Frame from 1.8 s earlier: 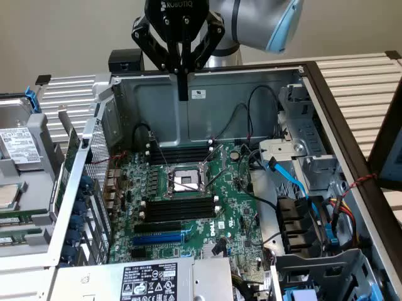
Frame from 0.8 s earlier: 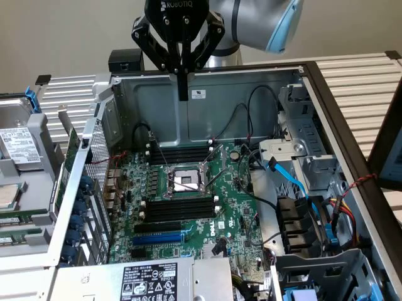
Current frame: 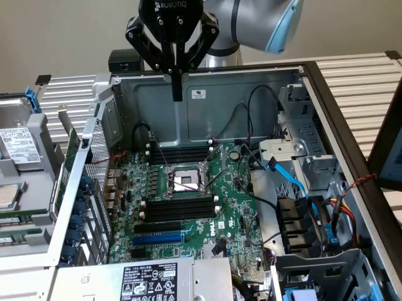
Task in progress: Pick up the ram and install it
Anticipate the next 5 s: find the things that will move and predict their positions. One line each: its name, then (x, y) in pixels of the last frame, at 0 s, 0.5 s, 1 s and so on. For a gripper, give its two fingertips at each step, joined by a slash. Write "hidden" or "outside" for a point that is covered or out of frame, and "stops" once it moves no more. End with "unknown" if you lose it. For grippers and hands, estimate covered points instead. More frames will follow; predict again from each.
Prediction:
black Robotiq gripper: (175, 101)/(180, 101) (160, 102)/(165, 102) (145, 104)/(151, 103) (131, 105)/(137, 105) (117, 107)/(123, 107) (103, 109)/(108, 108) (88, 112)/(94, 111) (74, 115)/(79, 114) (59, 118)/(64, 117) (44, 122)/(50, 121) (30, 126)/(36, 125)

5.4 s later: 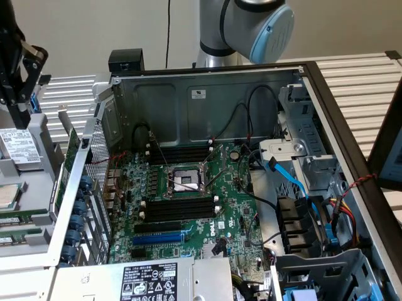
black Robotiq gripper: (19, 129)/(24, 128) (6, 132)/(11, 132) outside outside outside outside outside outside outside outside outside

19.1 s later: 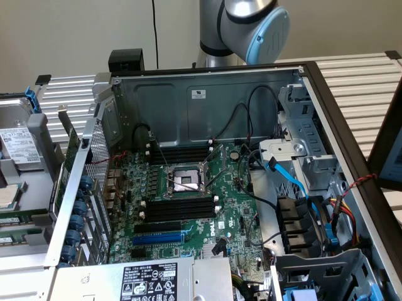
green RAM stick: (13, 238) (13, 238) (13, 238) (13, 238) (13, 238) (13, 238) (13, 238) (13, 238) (13, 238) (12, 233) (11, 228)
black Robotiq gripper: (3, 187)/(0, 204) (5, 193)/(1, 211) (8, 199)/(2, 218) (10, 205)/(3, 225) (12, 210)/(5, 231) (14, 215)/(7, 235) (16, 219)/(9, 240) (17, 223)/(11, 243) (16, 230)/(13, 241) (14, 230)/(12, 236) (10, 226)/(9, 230)

